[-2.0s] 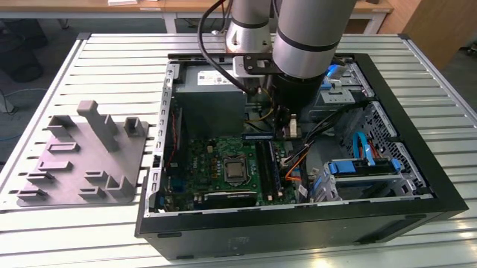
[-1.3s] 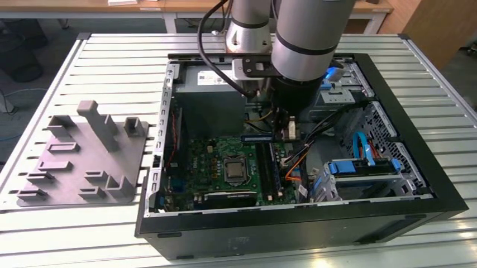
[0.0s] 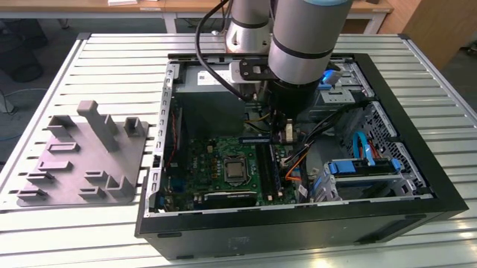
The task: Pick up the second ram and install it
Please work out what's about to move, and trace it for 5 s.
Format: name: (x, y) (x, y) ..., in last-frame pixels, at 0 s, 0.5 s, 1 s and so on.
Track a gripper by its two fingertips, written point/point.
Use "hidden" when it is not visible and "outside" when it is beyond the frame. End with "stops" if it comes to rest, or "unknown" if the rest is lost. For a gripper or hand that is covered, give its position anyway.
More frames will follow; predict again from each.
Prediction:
RAM stick: (268, 140) (266, 141) (265, 142) (263, 142) (262, 142) (262, 142) (262, 142) (262, 141) (261, 141) (260, 141) (257, 141)
gripper: (276, 142)/(276, 143) (274, 143)/(274, 145) (272, 143)/(272, 145) (271, 143)/(271, 145) (271, 143)/(271, 145) (270, 143)/(271, 145) (271, 143)/(271, 145) (271, 143)/(271, 145) (271, 143)/(271, 145) (270, 144)/(270, 145) (265, 144)/(265, 146)

